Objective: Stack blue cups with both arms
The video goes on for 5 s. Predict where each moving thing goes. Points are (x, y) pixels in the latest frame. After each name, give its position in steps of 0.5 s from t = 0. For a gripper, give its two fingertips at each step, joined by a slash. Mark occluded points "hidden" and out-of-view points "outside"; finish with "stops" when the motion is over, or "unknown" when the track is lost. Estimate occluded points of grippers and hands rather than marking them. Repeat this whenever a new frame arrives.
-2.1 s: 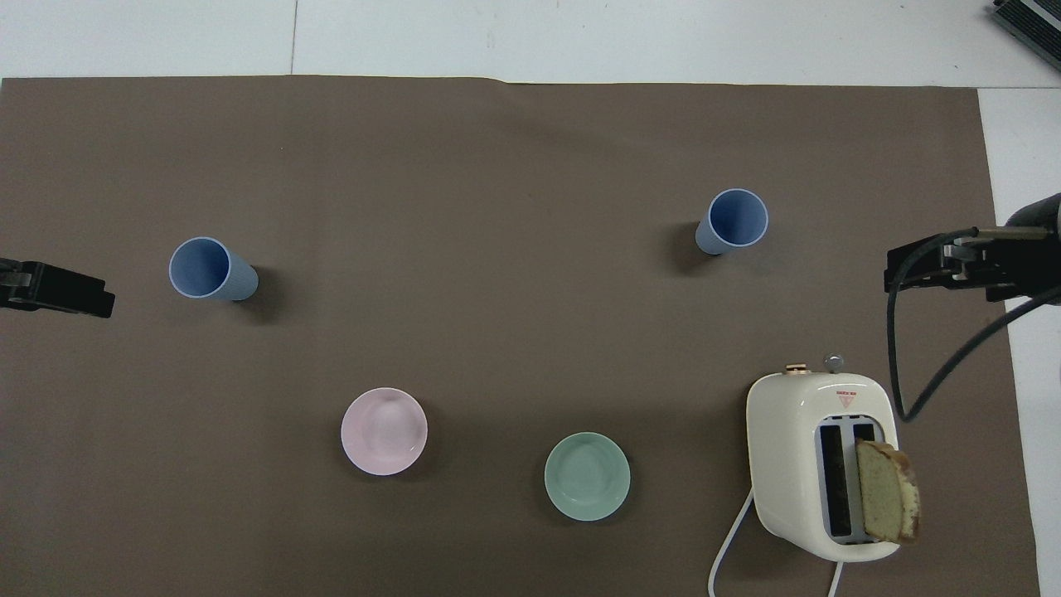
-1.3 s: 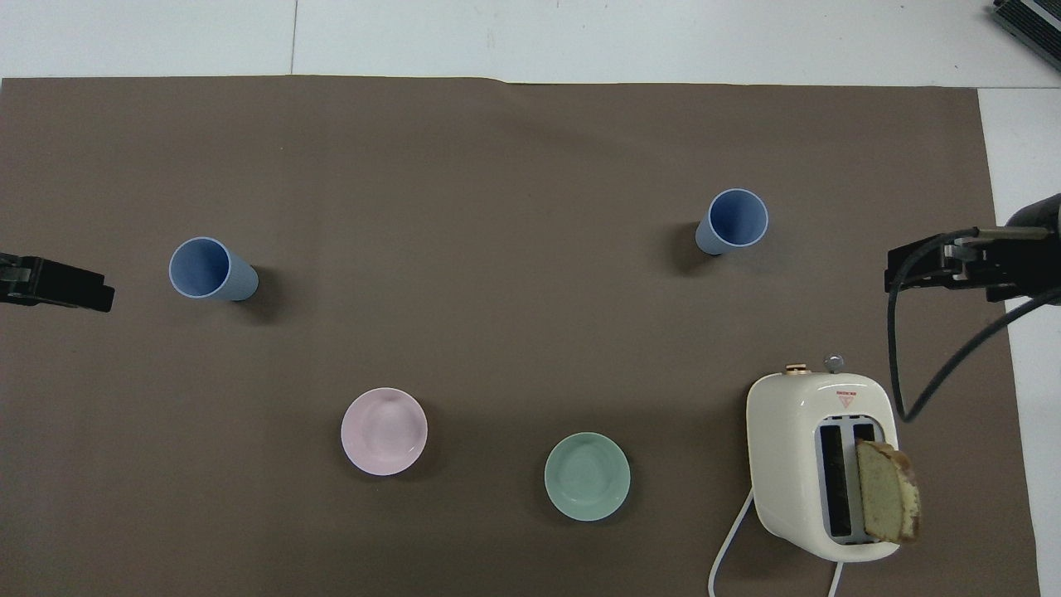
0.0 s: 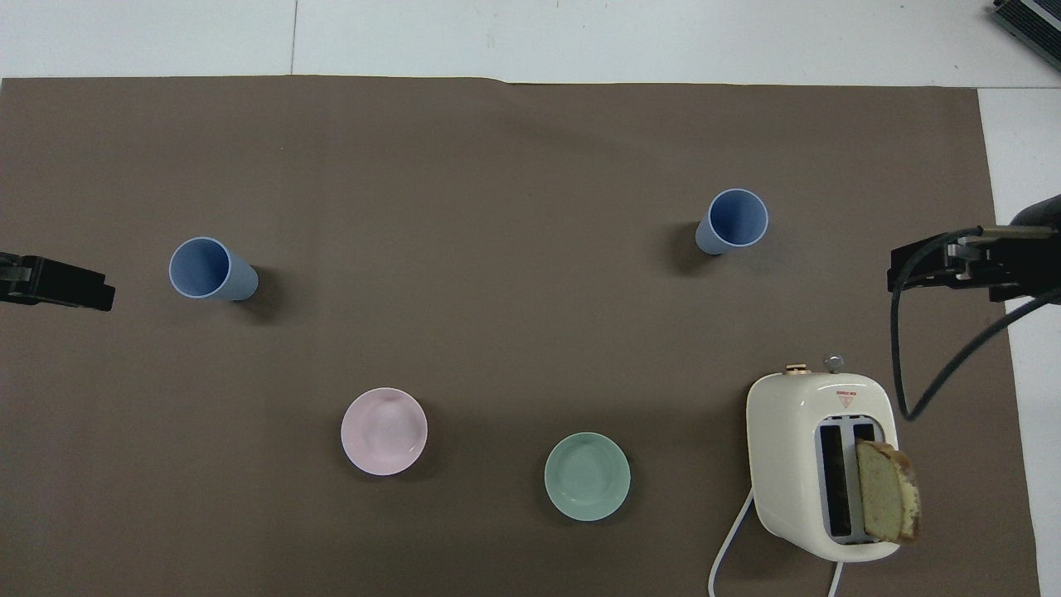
blue cup: (211, 270) (211, 270) (211, 270) (211, 270) (211, 270) (211, 270) (211, 270) (231, 228) (322, 210) (447, 232) (472, 252)
robot's left gripper: (101, 296)/(2, 288) (107, 293)/(8, 284) (145, 265)/(57, 266) (156, 238)/(85, 250) (184, 255)/(120, 271) (203, 268)/(142, 283) (190, 274)/(172, 280) (181, 240)/(179, 240) (296, 215)/(294, 216) (441, 253)/(439, 254) (450, 265)/(448, 266)

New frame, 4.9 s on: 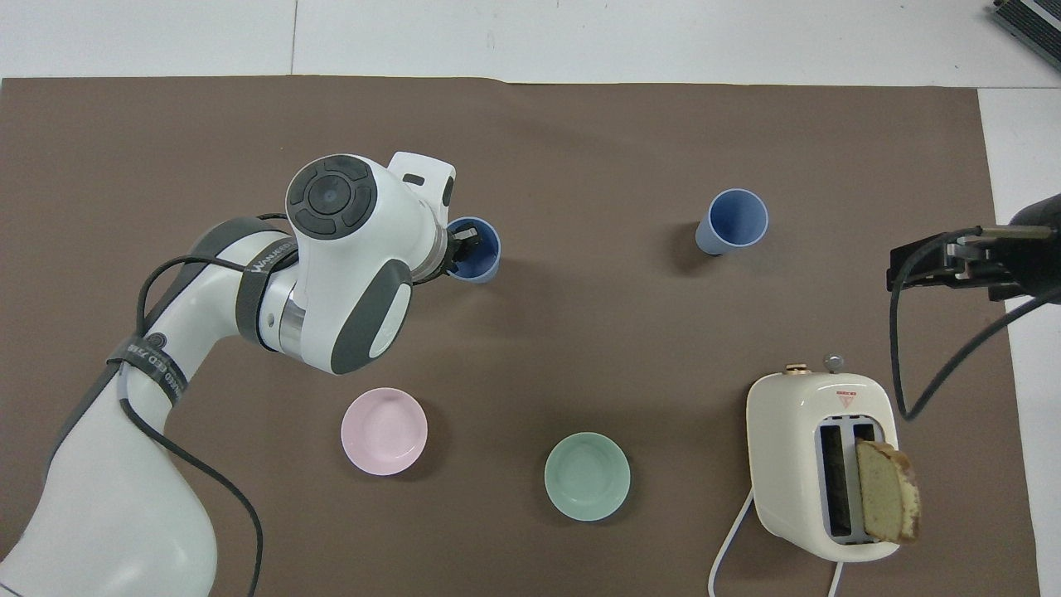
blue cup: (733, 222) (733, 222) (733, 222) (733, 222) (733, 222) (733, 222) (733, 222) (733, 222) (733, 222) (734, 206) (680, 202)
robot's left gripper: (449, 264)/(447, 265) (457, 279)/(455, 280) (471, 268)/(437, 287) (413, 230)/(353, 261) (272, 234)/(199, 257) (190, 263)/(111, 267) (112, 279)/(17, 277) (81, 298)/outside (87, 305)/outside stops
robot's right gripper: (988, 289)/(893, 281) (988, 287)/(893, 278) (989, 285)/(893, 276) (987, 275)/(892, 267) (952, 249)/(863, 242) (906, 222)/(827, 219) (832, 207)/(764, 208) (800, 211)/(739, 211) (772, 225)/(748, 226) (763, 211)/(759, 211) (712, 208)/(708, 208)

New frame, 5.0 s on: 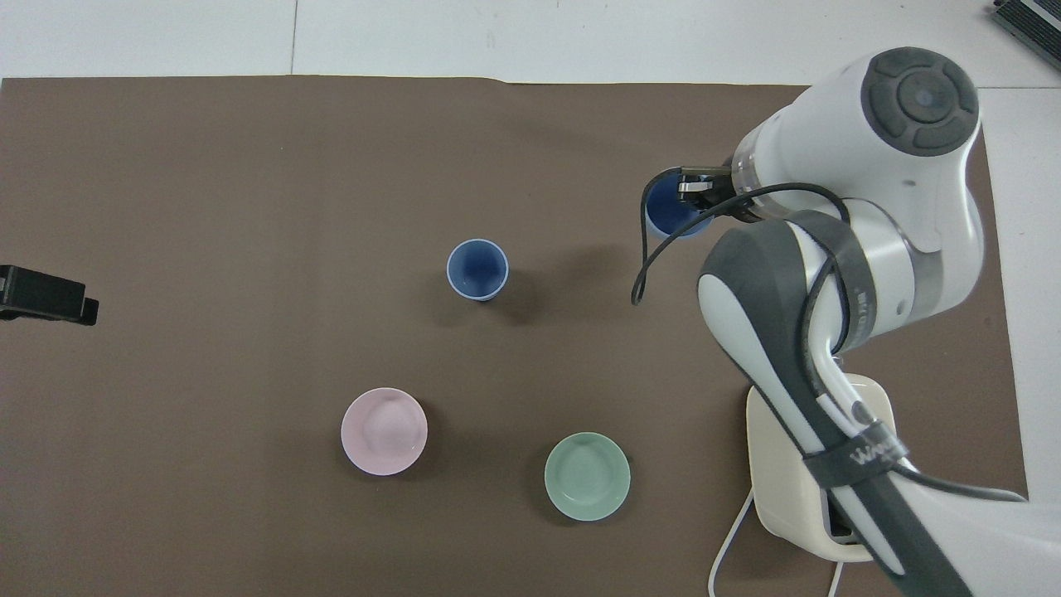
blue cup: (678, 202) (572, 236) (493, 266) (479, 263) stops
robot's right gripper: (709, 209)/(705, 209) (601, 245)/(596, 244) (534, 274)/(530, 273) (518, 264)/(514, 264) (506, 266)/(502, 265) (504, 266)/(500, 266) (510, 261)/(484, 255) (594, 239)/(519, 223) (800, 249)/(713, 235) (902, 268)/(810, 259) (980, 289)/(882, 285)

